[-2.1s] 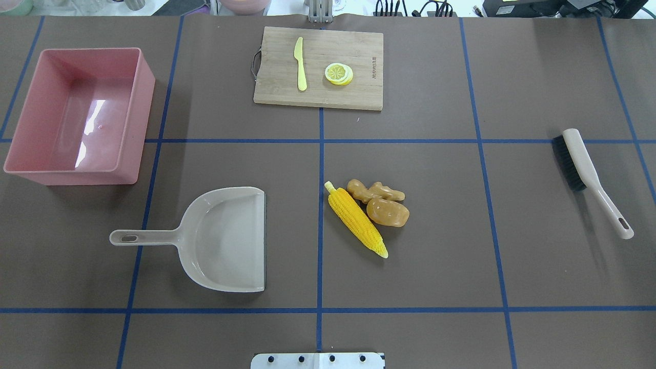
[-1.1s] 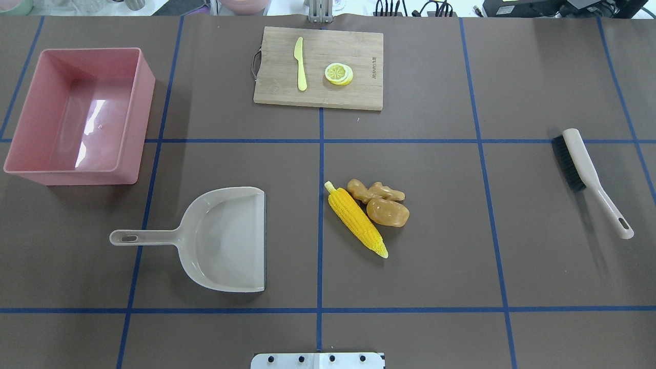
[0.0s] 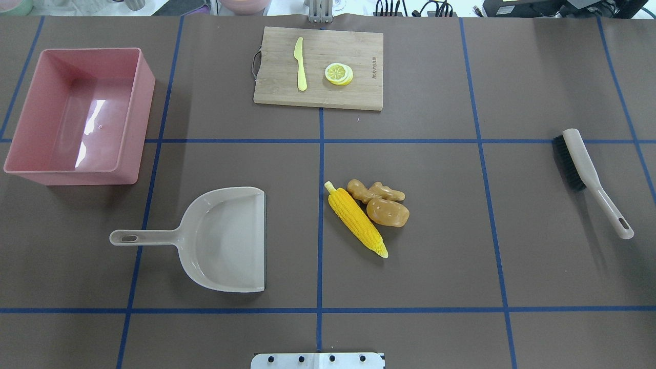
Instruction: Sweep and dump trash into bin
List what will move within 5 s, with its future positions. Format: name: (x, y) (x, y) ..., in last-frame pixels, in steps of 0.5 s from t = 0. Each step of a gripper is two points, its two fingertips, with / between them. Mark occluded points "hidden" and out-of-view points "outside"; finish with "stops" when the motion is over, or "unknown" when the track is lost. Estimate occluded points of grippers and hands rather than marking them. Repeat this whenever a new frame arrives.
beige hand brush with black bristles: (586, 174) (586, 174) (586, 174) (586, 174) (586, 174) (585, 173) (574, 154) (569, 143) (566, 139) (557, 131) (530, 135)
robot's left gripper: outside outside outside outside outside (24, 87)/(61, 109) (103, 125)/(129, 152) (146, 163)/(165, 198) (139, 174)/(148, 216) (141, 191)/(142, 237) (154, 192)/(153, 235)
robot's right gripper: outside (621, 183)/outside (605, 195)/(641, 193) (593, 206)/(630, 203) (592, 220)/(628, 216) (594, 223)/(607, 222) (584, 206)/(595, 205) (581, 191)/(592, 188) (582, 195)/(592, 193) (568, 186)/(579, 185) (537, 185)/(546, 187)

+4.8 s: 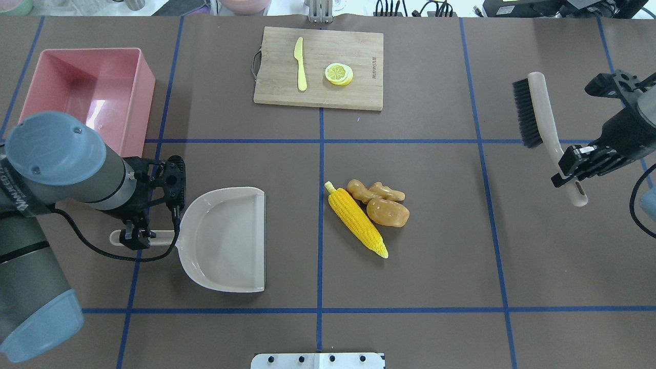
beige hand brush with black bristles: (543, 128) (509, 145) (481, 170) (455, 195) (443, 210) (434, 227) (424, 236) (421, 239) (420, 240) (418, 242) (401, 242)
yellow corn cob: (357, 220) (357, 220) (357, 220) (357, 220) (357, 220) (356, 220) (352, 223) (351, 223) (351, 223) (351, 223) (342, 231)
tan ginger root: (374, 192) (374, 192) (374, 192) (374, 192) (374, 192) (374, 192) (369, 190) (368, 190) (367, 189) (367, 188) (363, 182)
brown potato: (387, 213) (387, 213) (387, 213) (387, 213) (387, 213) (387, 213) (383, 213) (380, 213) (379, 213) (378, 215) (362, 214)
robot's left gripper: (150, 191)/(150, 234) (150, 200)/(148, 240) (153, 213)/(149, 253) (153, 217)/(149, 258) (154, 218)/(148, 260) (135, 225)/(130, 266) (137, 226)/(133, 266) (142, 225)/(140, 265) (143, 228)/(142, 268) (150, 226)/(151, 264) (153, 236)/(153, 253)
robot's right gripper: (551, 185)/(561, 185) (517, 200)/(527, 202) (459, 240)/(469, 240) (450, 255)/(459, 256) (447, 261)/(456, 262) (441, 280)/(449, 280) (431, 291)/(439, 290) (427, 292)/(436, 291) (427, 293)/(436, 292) (426, 296)/(435, 295) (409, 296)/(418, 295)

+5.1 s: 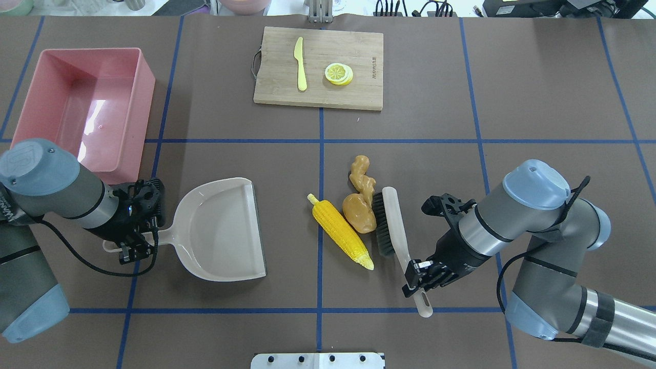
beige dustpan: (208, 233) (228, 223) (250, 211) (260, 206) (267, 205) stops
beige hand brush with black bristles: (397, 242) (376, 238) (359, 236) (338, 234) (318, 230) (310, 228) (335, 207) (380, 175) (406, 183) (399, 204) (376, 204)
yellow corn cob: (340, 233) (326, 245) (322, 250) (316, 242) (316, 239) (319, 235) (320, 231) stops
tan ginger root: (362, 180) (359, 178) (355, 175) (355, 174) (355, 174) (355, 174) (355, 174) (355, 174) (355, 174) (348, 177) (337, 181)
brown potato: (359, 213) (341, 214) (328, 212) (310, 202) (290, 194) (283, 192) stops
robot's left gripper: (152, 238)/(153, 252) (169, 229)/(170, 243) (193, 215)/(194, 229) (201, 211)/(203, 225) (208, 208)/(210, 221) stops
robot's right gripper: (404, 295)/(413, 295) (382, 293)/(391, 292) (360, 288)/(370, 289) (336, 287)/(346, 287) (312, 285)/(323, 286) (300, 284)/(312, 285) (319, 265)/(331, 267) (373, 229)/(384, 231) (420, 229)/(429, 228) (412, 256)/(421, 254) (384, 256)/(393, 254)

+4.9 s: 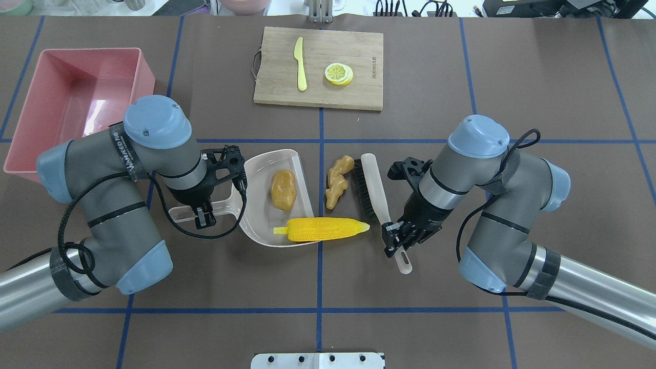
beige hand brush with black bristles: (378, 204) (357, 205) (340, 206) (320, 209) (307, 208) (312, 200) (325, 188) (367, 179) (378, 220) (378, 247) (375, 252)
tan ginger root: (338, 180) (326, 182) (314, 184) (308, 183) (298, 178) stops
brown potato: (284, 190) (284, 190) (283, 191) (277, 191) (259, 191) stops
robot's right gripper: (387, 256)/(396, 255) (363, 257)/(373, 256) (344, 260)/(354, 258) (321, 264)/(331, 263) (305, 264)/(316, 263) (300, 261)/(311, 261) (320, 245)/(332, 245) (368, 230)/(379, 231) (383, 274)/(394, 273) (387, 311)/(398, 309) (377, 314)/(388, 312)

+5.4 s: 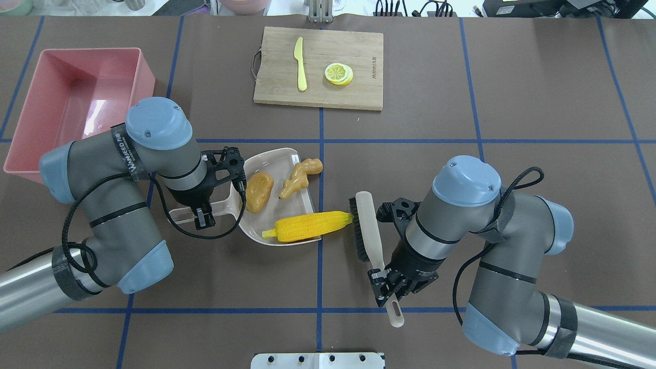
beige hand brush with black bristles: (371, 248) (385, 235) (381, 243) (364, 253) (345, 248) (354, 228) (382, 197) (417, 164) (496, 127) (539, 128) (539, 133)
yellow corn cob: (310, 225) (308, 226) (307, 226) (301, 223) (292, 215) (288, 210) (288, 208) (288, 207) (290, 206) (290, 202) (291, 198)
brown potato: (258, 192) (258, 192) (257, 191) (257, 191) (256, 189) (255, 187) (256, 186) (256, 184) (258, 183) (258, 179) (259, 176)
robot's left gripper: (208, 211)/(210, 224) (207, 211)/(210, 223) (207, 209)/(209, 221) (207, 208)/(209, 221) (207, 208)/(209, 221) (207, 208)/(209, 221) (207, 208)/(209, 221) (207, 208)/(209, 220) (209, 206)/(211, 219) (209, 202)/(212, 214) (211, 196)/(213, 209)
robot's right gripper: (377, 306)/(388, 305) (389, 286)/(400, 285) (388, 304)/(399, 303) (367, 309)/(378, 307) (346, 305)/(358, 304) (332, 301)/(344, 300) (346, 277)/(358, 276) (417, 221)/(430, 221) (507, 183)/(520, 182) (564, 182)/(576, 179) (572, 180)/(584, 177)

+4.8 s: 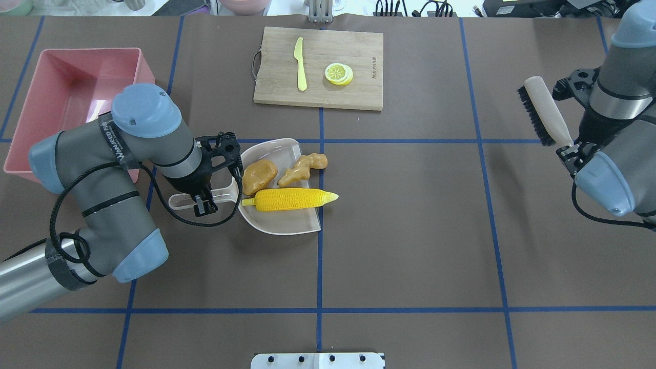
beige hand brush with black bristles: (554, 128) (515, 140) (477, 151) (442, 163) (416, 174) (389, 186) (365, 188) (344, 180) (328, 175) (318, 176) (315, 179)
yellow corn cob: (290, 199) (293, 197) (295, 196) (297, 195) (295, 195) (293, 195) (292, 194) (291, 193) (287, 189) (281, 189) (277, 190)
tan ginger root: (302, 169) (307, 168) (311, 166) (314, 165) (312, 165) (310, 166) (307, 165) (302, 164) (294, 161) (289, 160) (285, 160)
robot's right gripper: (572, 181)/(585, 177) (567, 178)/(579, 175) (514, 187)/(525, 183) (469, 217)/(479, 212) (440, 231)/(449, 226) (412, 243)/(421, 238) (378, 240)/(388, 237) (354, 232)/(364, 228) (338, 225)/(348, 222) (324, 228)/(335, 226) (321, 232)/(331, 229)

